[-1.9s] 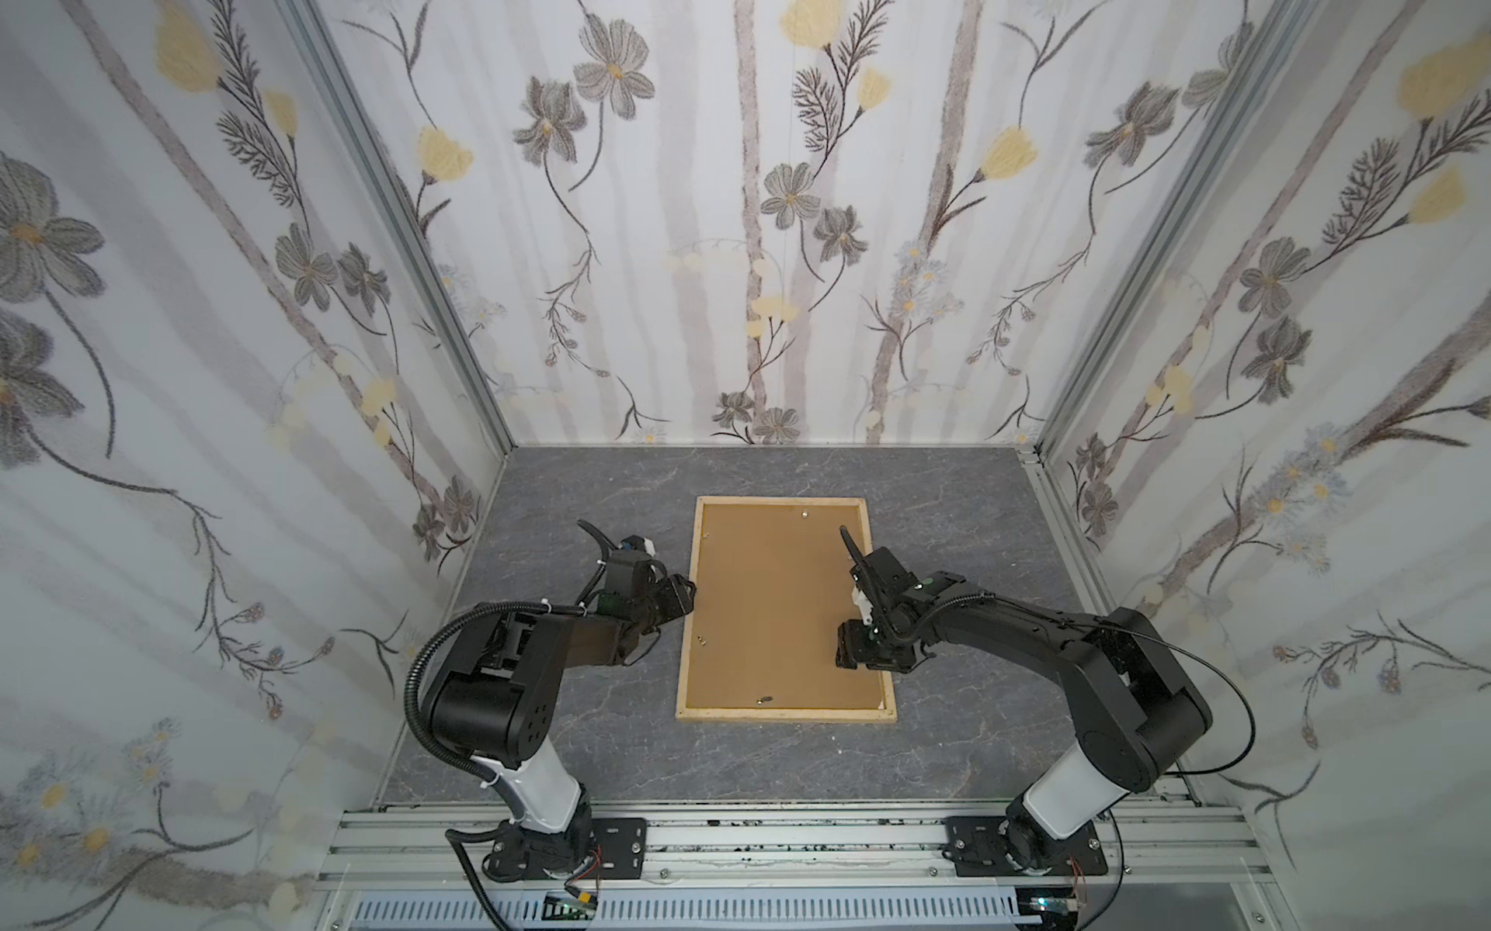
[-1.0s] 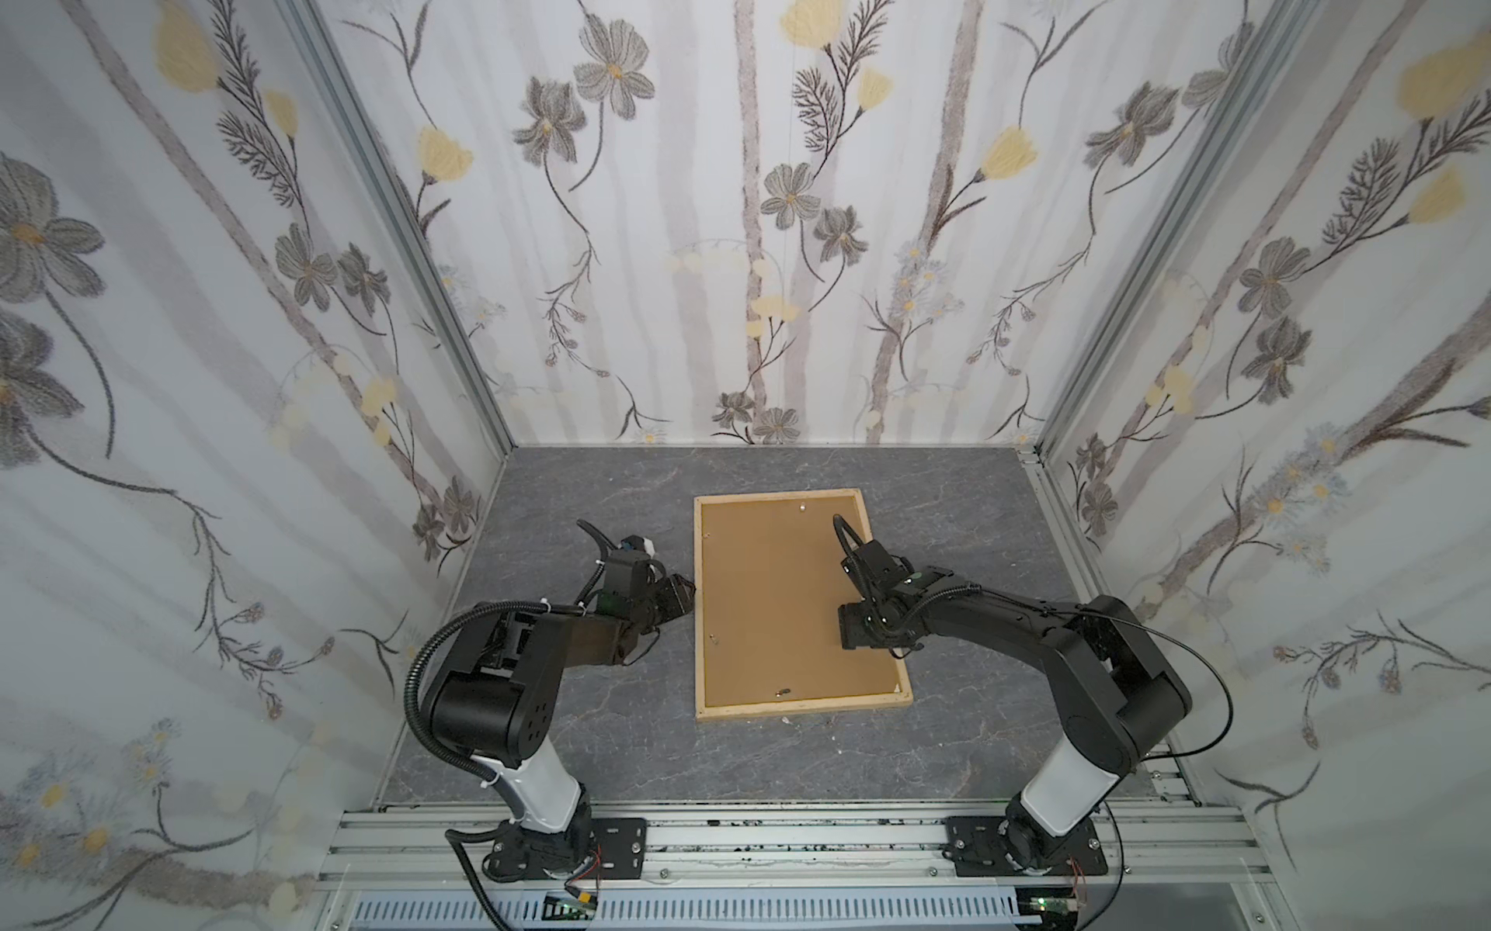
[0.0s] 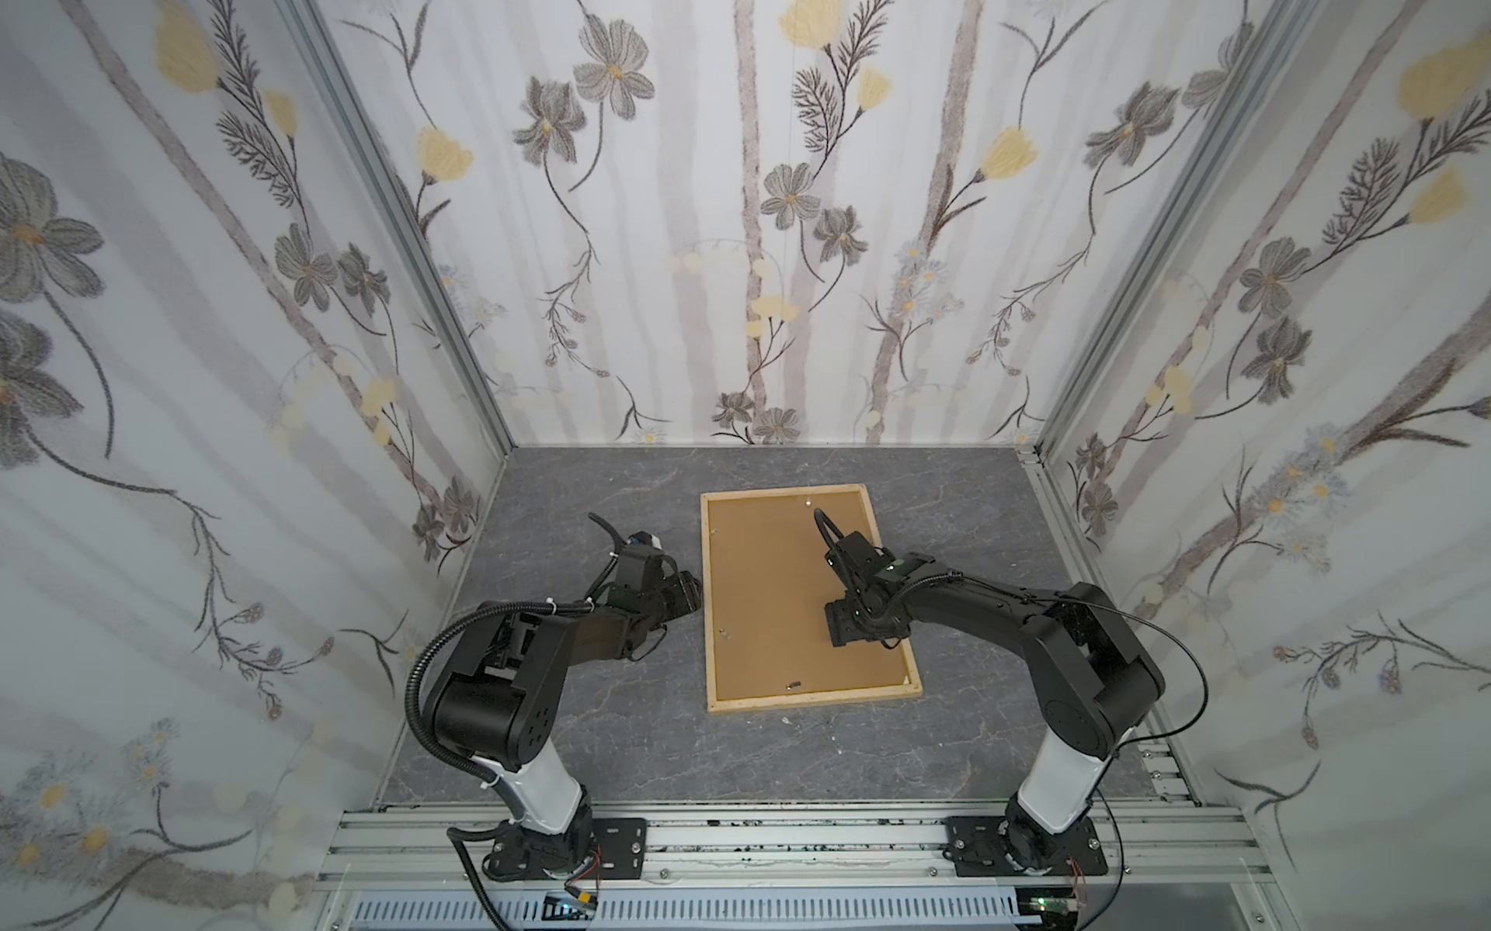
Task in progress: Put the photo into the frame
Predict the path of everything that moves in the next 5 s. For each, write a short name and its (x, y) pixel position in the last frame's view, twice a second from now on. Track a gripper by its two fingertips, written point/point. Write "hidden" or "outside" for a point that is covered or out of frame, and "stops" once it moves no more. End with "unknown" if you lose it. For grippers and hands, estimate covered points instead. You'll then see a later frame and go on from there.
robot's left gripper: (671, 597)/(700, 589) (684, 589)/(717, 581) stops

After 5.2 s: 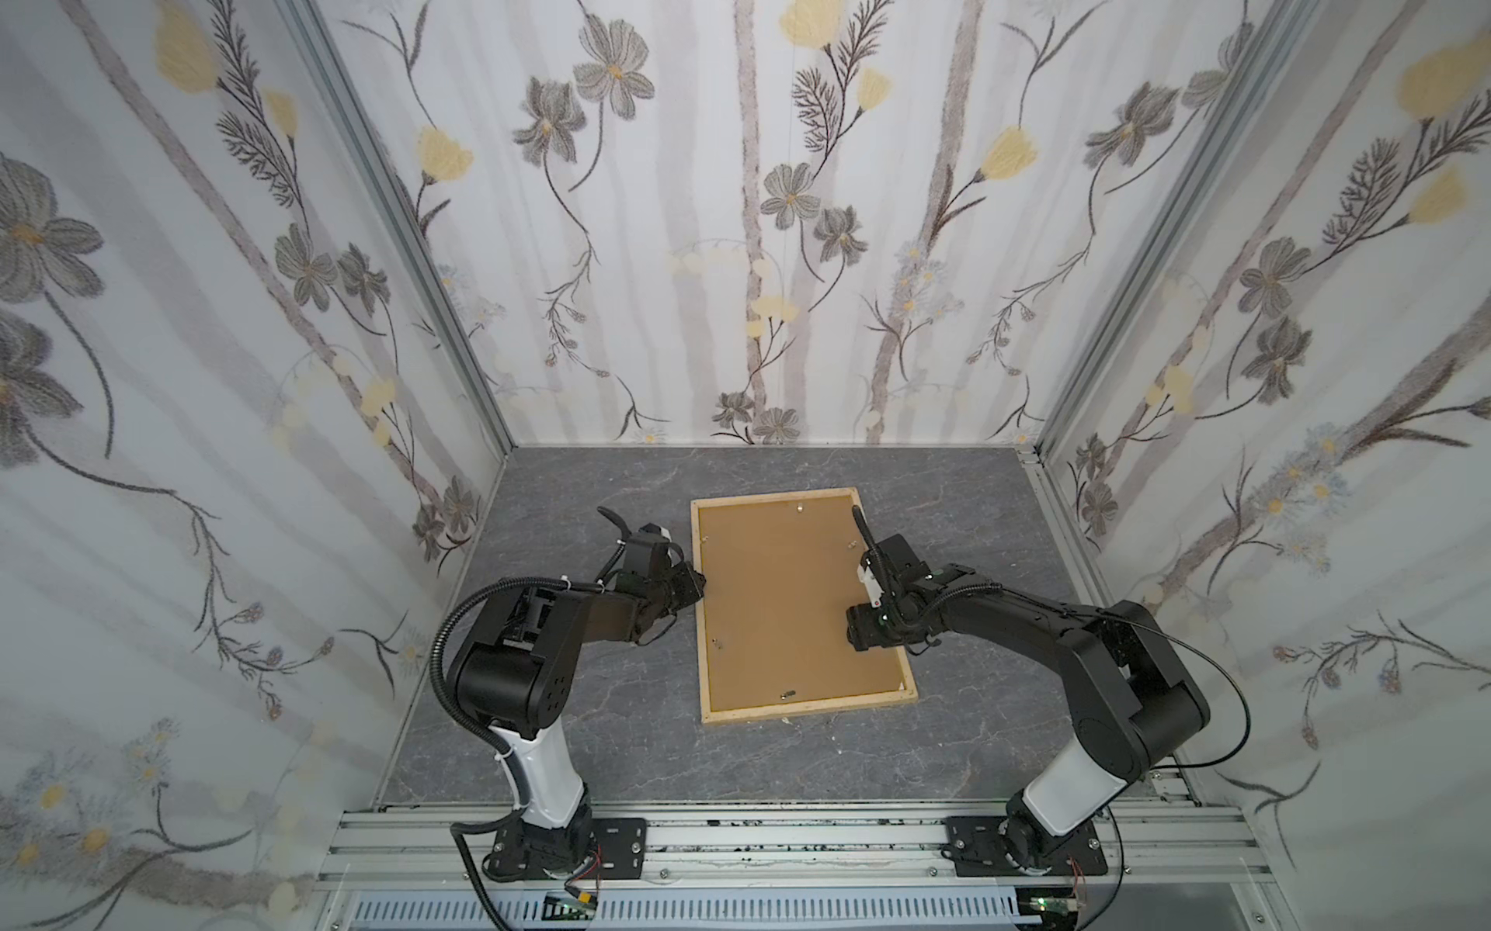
robot's right gripper: (854, 640)/(889, 636) (830, 610)/(880, 603) (828, 663)/(879, 657) (827, 649)/(879, 644) (828, 640)/(880, 638) (828, 634)/(880, 633) (829, 626)/(881, 626) (828, 616)/(879, 615) (826, 616)/(876, 615) (826, 578)/(875, 575) (749, 639)/(781, 623)

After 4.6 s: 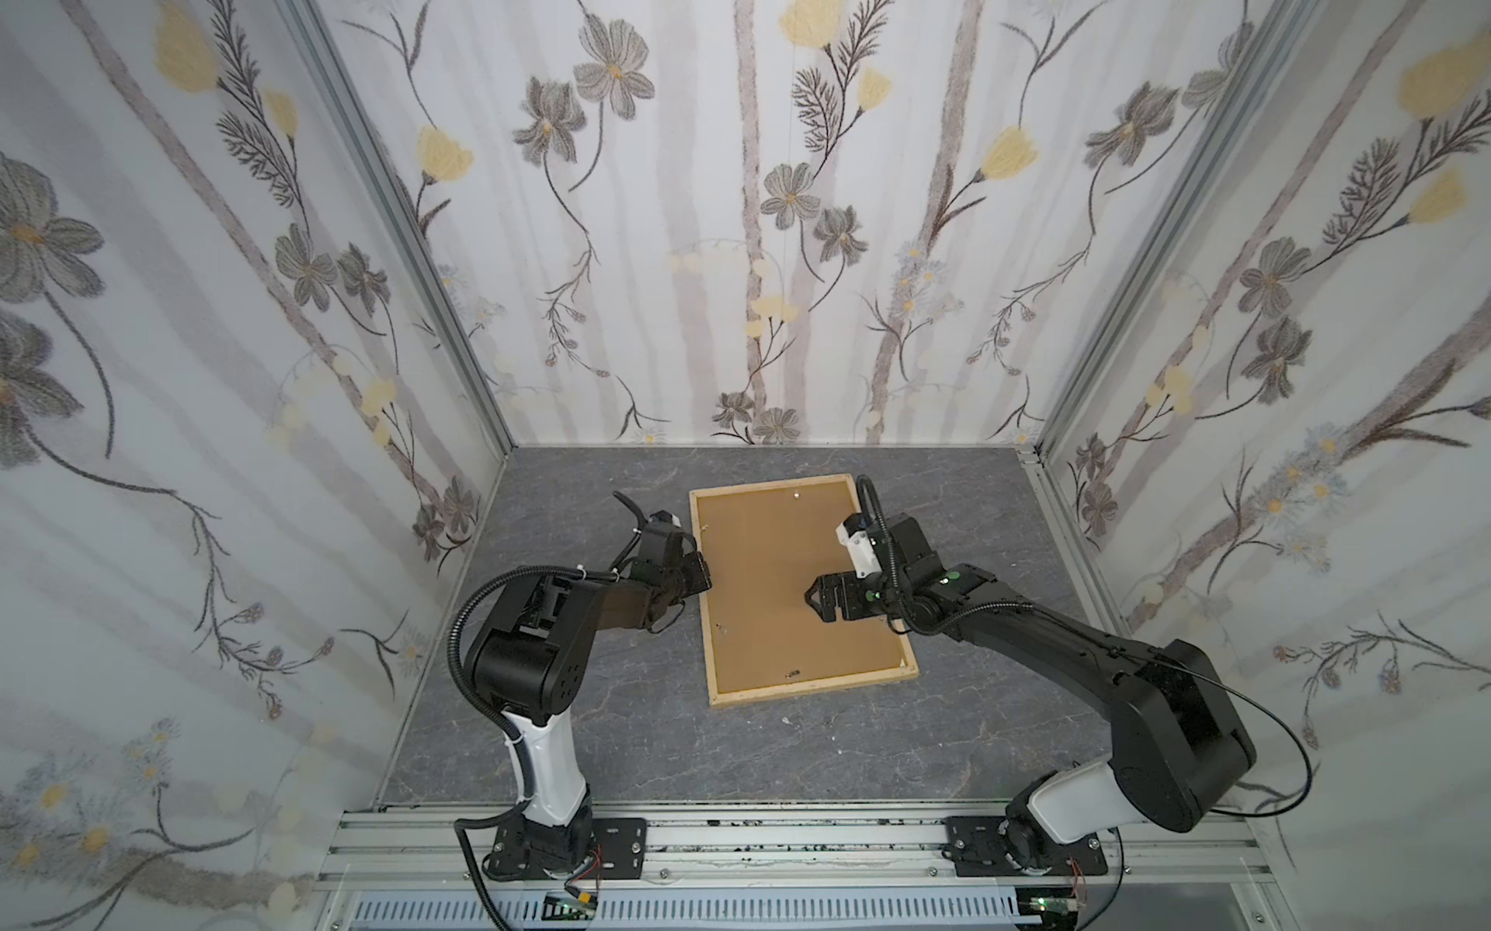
robot's right gripper: (806, 597)/(851, 589) (732, 637)/(761, 622) (712, 644)/(737, 630) (707, 645)/(730, 633) (698, 644)/(721, 633) (697, 638)/(719, 630) (694, 631)/(719, 625) (702, 616)/(730, 607) (748, 594)/(779, 586) (734, 633)/(769, 612) (730, 632)/(767, 608)

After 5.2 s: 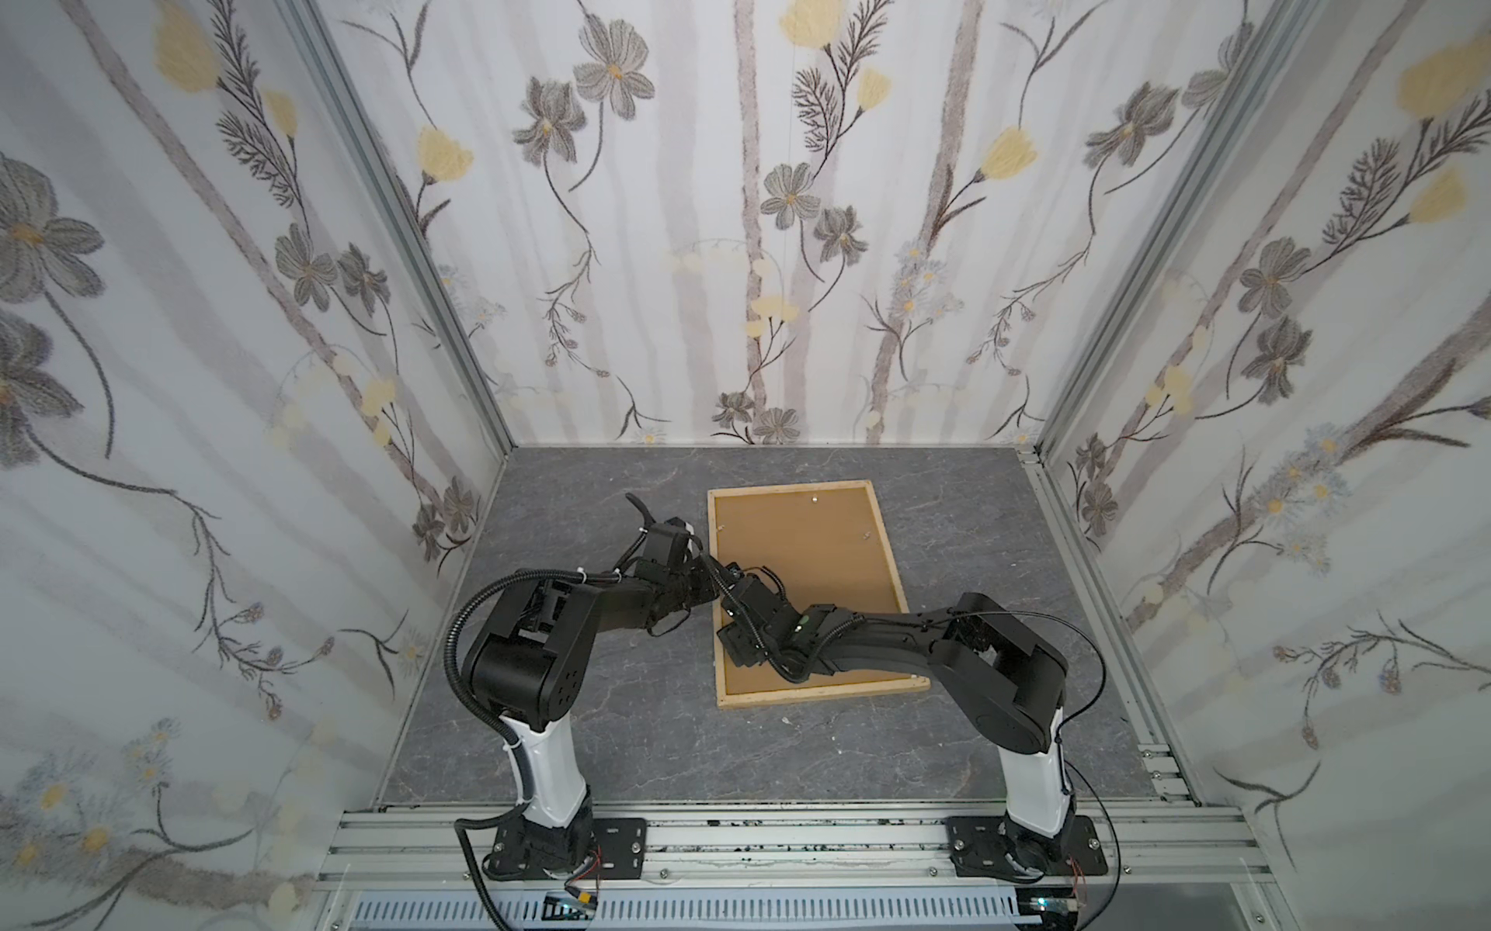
wooden picture frame with brown backing: (806, 591) (801, 591) (800, 593) (799, 594) (800, 594) (802, 595) (803, 596) (809, 603) (818, 614) stops
robot's left gripper: (710, 590)/(721, 587) (709, 587)/(718, 585) (706, 587)/(715, 584) (707, 587)/(715, 585) (706, 589)/(716, 587) (698, 596)/(718, 590) (704, 564)/(723, 559) (713, 582)/(723, 579) (722, 609)/(729, 606) (718, 618)/(734, 614) (699, 585)/(723, 576)
robot's right gripper: (728, 632)/(765, 608) (719, 624)/(757, 603) (714, 623)/(751, 605) (715, 622)/(752, 604) (714, 621)/(753, 602) (748, 600)/(791, 584) (782, 598)/(827, 586) (784, 599)/(828, 588) (785, 604)/(829, 592) (783, 597)/(827, 586) (789, 591)/(834, 581)

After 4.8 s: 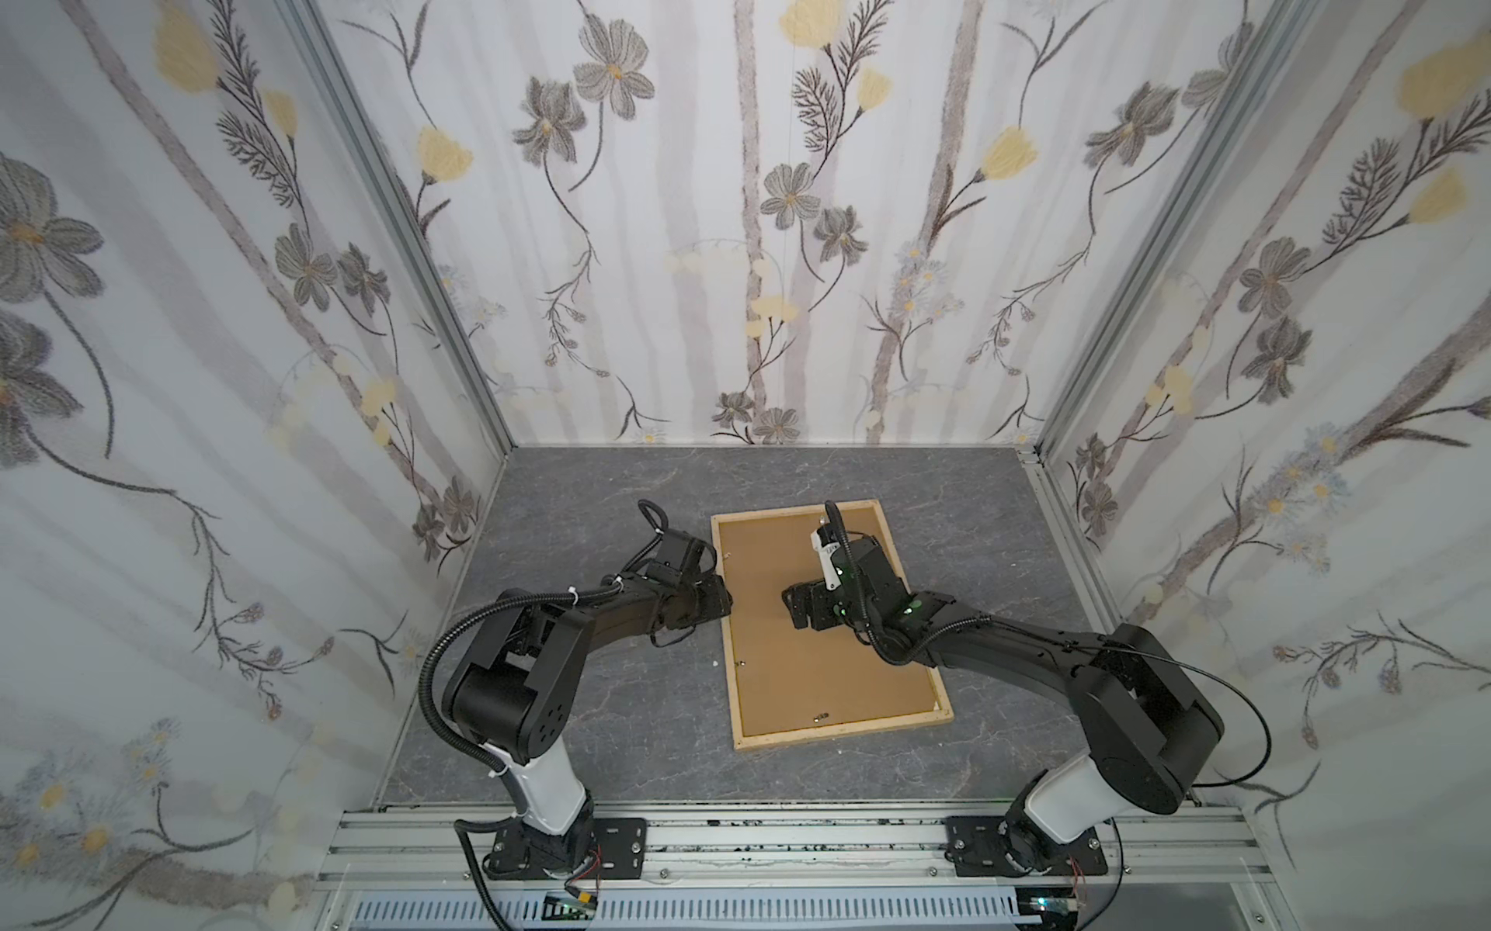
robot's left gripper: (706, 605)/(731, 598) (698, 552)/(723, 543) (715, 532)/(726, 529) (726, 538)/(731, 538) (728, 541)/(732, 541) (727, 543)/(731, 543) (722, 540)/(727, 539) (717, 545)/(728, 543) stops
robot's right gripper: (785, 593)/(830, 582) (793, 593)/(838, 583) (790, 596)/(833, 586) (785, 588)/(827, 578) (746, 575)/(787, 560) (731, 573)/(772, 556) (725, 562)/(766, 547) (775, 534)/(819, 525) (829, 550)/(872, 543) (840, 538)/(882, 530) (836, 533)/(877, 525)

